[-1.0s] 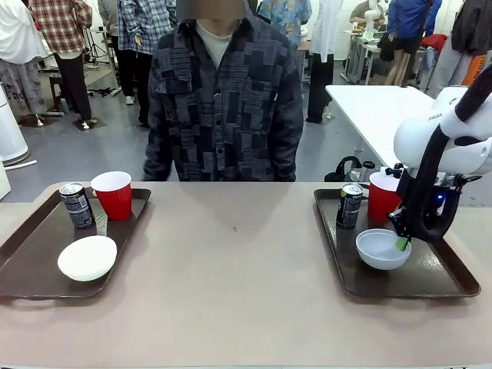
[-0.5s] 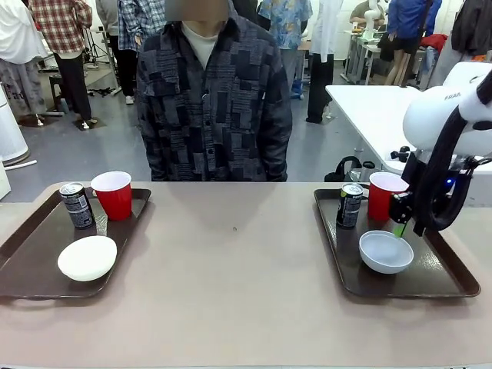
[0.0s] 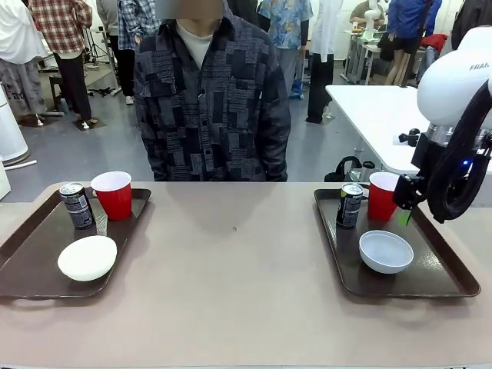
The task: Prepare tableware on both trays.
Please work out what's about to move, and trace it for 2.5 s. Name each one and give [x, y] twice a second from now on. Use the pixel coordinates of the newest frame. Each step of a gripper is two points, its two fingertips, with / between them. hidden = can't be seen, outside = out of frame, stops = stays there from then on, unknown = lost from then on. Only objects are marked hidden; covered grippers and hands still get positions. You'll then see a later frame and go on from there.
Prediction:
robot's right gripper: [439, 221]/[402, 223] [443, 218]/[403, 219] [443, 218]/[403, 219] [452, 215]/[412, 210] outside outside

